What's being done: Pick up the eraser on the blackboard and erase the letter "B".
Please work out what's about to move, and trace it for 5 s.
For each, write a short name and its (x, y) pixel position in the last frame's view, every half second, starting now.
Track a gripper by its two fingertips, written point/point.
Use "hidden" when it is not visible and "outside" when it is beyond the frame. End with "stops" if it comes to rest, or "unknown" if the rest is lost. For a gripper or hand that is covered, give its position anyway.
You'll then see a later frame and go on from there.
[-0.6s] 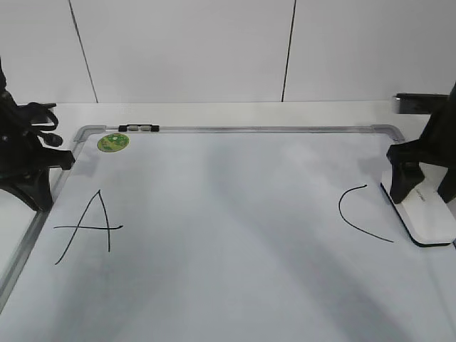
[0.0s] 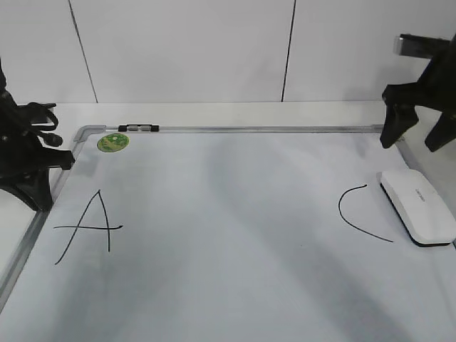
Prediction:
robot's left gripper: (80, 203)/(81, 203) (77, 203)/(84, 203) (70, 202)/(87, 202) (54, 161)/(72, 162) (18, 95)/(38, 95) outside outside outside outside outside outside
robot's right gripper: (384, 150)/(426, 153) (382, 126)/(422, 132) (389, 108)/(430, 114) (404, 79)/(448, 86) (442, 14)/outside outside outside outside outside outside outside

